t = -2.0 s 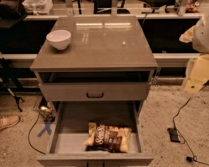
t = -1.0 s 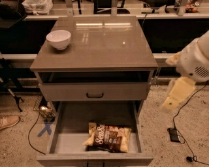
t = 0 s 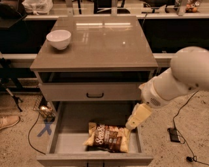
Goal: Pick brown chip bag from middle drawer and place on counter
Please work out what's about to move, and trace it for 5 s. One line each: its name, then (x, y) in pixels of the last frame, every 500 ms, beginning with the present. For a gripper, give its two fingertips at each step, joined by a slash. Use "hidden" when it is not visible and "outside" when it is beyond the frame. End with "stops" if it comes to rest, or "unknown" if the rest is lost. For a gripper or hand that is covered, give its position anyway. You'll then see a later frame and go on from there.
brown chip bag: (109, 137) (109, 137) (109, 137) (109, 137) (109, 137) (109, 137) (109, 137) (109, 137) (108, 137) (107, 136) (105, 134)
robot gripper: (127, 127)/(139, 87) (109, 134)/(121, 101) (91, 142)/(104, 116) (93, 141)/(105, 117) (98, 138)/(108, 119) (106, 136)/(115, 120) (110, 139)/(119, 123) (110, 140)/(119, 124) (111, 139)/(119, 127) (112, 136)/(118, 128) (114, 131)/(118, 126)

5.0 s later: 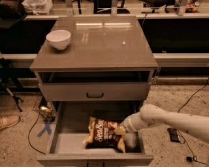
brown chip bag: (105, 134) (104, 128) (104, 127) (104, 127) (97, 116) (101, 103) (110, 99) (113, 91) (121, 68) (123, 43) (125, 25)
robot gripper: (114, 131)/(118, 126) (112, 130)/(117, 124) (112, 129)/(117, 124) (113, 130)/(117, 124) (108, 120)/(113, 114) (117, 109)/(123, 100) (128, 106)/(135, 97) (130, 99)/(137, 90) (138, 77)/(146, 69) (138, 51)/(147, 45) (137, 33)/(146, 28)

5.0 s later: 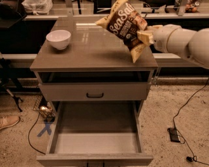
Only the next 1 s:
brown chip bag: (125, 25) (114, 27) (107, 37)
robot gripper: (137, 33)/(146, 28) (123, 31)/(132, 25) (109, 34)/(120, 25)

